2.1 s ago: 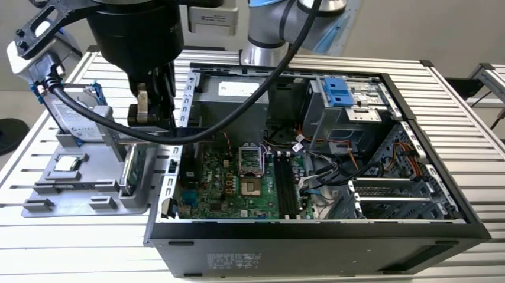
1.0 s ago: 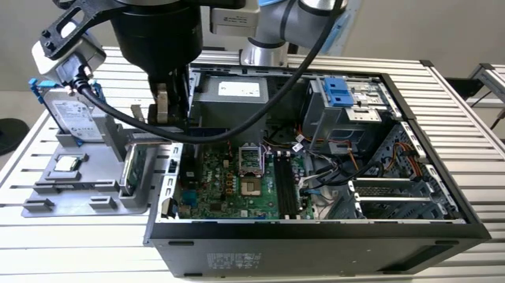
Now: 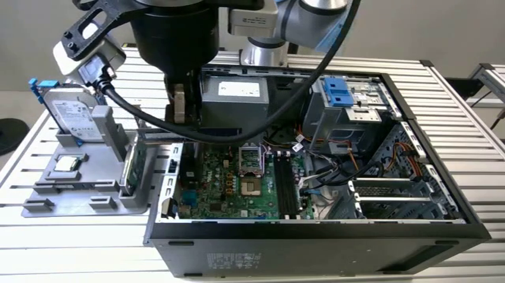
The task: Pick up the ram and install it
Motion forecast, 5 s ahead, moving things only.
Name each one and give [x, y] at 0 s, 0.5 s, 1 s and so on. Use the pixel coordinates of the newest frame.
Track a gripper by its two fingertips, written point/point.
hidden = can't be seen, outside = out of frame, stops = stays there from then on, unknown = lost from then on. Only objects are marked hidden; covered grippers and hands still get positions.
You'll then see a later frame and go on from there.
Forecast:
RAM stick: [191, 135] [197, 135] [203, 135] [210, 135] [215, 135] [219, 135] [223, 135] [226, 135] [229, 135] [232, 135] [234, 135]
gripper: [194, 137]/[194, 137] [201, 137]/[201, 137] [207, 137]/[207, 137] [214, 137]/[214, 137] [219, 137]/[219, 137] [223, 137]/[223, 137] [227, 137]/[227, 137] [231, 137]/[231, 137] [234, 137]/[234, 137] stops

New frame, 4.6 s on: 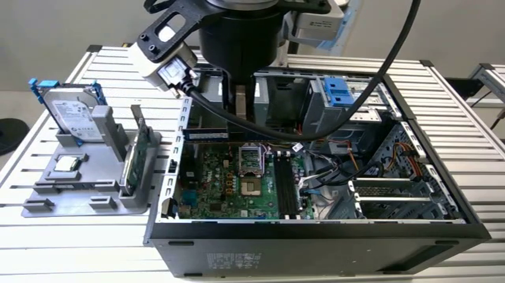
RAM stick: [233, 135] [235, 135] [236, 135] [238, 135] [240, 135] [243, 135] [246, 135] [249, 135] [254, 135] [258, 135] [262, 135]
gripper: [236, 137]/[236, 137] [238, 137]/[238, 137] [240, 137]/[240, 137] [241, 137]/[241, 137] [243, 137]/[243, 137] [245, 137]/[245, 137] [248, 137]/[248, 137] [252, 137]/[252, 137] [256, 137]/[256, 137] [261, 137]/[261, 137] [265, 137]/[265, 137]

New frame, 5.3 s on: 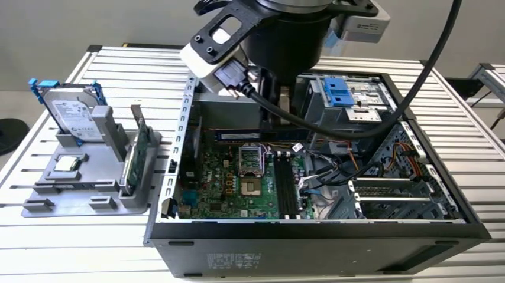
RAM stick: [265, 135] [270, 135] [274, 135] [279, 135] [283, 135] [287, 135] [291, 135] [296, 135] [300, 135] [303, 135] [306, 135]
gripper: [267, 137]/[267, 137] [271, 137]/[271, 137] [275, 137]/[275, 137] [280, 137]/[280, 137] [284, 137]/[284, 137] [288, 137]/[288, 137] [292, 137]/[292, 137] [296, 137]/[296, 137] [300, 137]/[300, 137] [303, 137]/[303, 137] [306, 137]/[306, 137]

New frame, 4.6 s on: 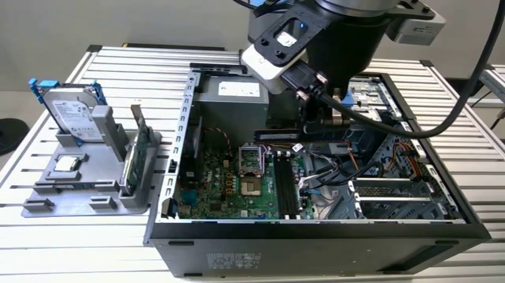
RAM stick: [304, 135] [307, 135] [309, 135] [312, 135] stops
gripper: [304, 137]/[304, 137] [307, 137]/[307, 137] [310, 137]/[310, 137] [313, 137]/[313, 137] [315, 137]/[315, 137] stops

